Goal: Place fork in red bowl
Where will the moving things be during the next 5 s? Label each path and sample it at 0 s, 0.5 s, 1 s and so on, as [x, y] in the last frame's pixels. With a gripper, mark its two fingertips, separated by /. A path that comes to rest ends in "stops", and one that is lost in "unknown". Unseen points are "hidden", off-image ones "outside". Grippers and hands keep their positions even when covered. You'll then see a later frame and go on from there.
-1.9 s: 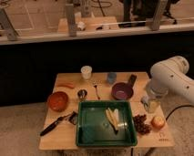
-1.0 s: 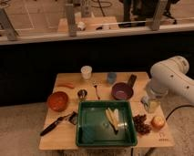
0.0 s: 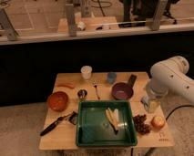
robot's right gripper: [149, 113]/[143, 91] [146, 107]/[137, 86] [132, 90]/[116, 75] [128, 86]/[110, 75] [121, 81]/[101, 76] [112, 76]/[92, 76] [110, 76]/[91, 76] [108, 80]/[90, 80] [105, 84]/[88, 85] [104, 88]/[88, 89] [103, 90]/[87, 92]

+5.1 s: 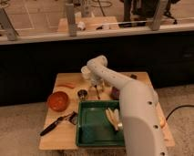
metal fork: [96, 90] [96, 90] [96, 90] [95, 91] [96, 89] [97, 82] [91, 78] [83, 79] [77, 82] [74, 85] [68, 90]
robot's right gripper: [102, 91]/[88, 92] [100, 92]/[89, 93] [97, 92]/[93, 92] [94, 93]/[93, 93] [95, 92]/[94, 92] [96, 82]/[95, 82] [90, 77]/[89, 77] [78, 81]/[77, 82] [78, 81]/[77, 82] [72, 84]/[71, 85] [66, 88]/[64, 89]

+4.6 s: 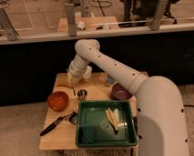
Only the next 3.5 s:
metal fork: [73, 86] [67, 92] [61, 97] [59, 99] [58, 97] [59, 97] [59, 97] [59, 99]
robot's right gripper: [71, 85]/[70, 85] [65, 89]/[63, 90] [59, 97]/[58, 97] [55, 98]/[54, 99] [55, 97]/[54, 97] [57, 96]/[54, 97] [61, 95]/[50, 99] [63, 94]/[48, 99]

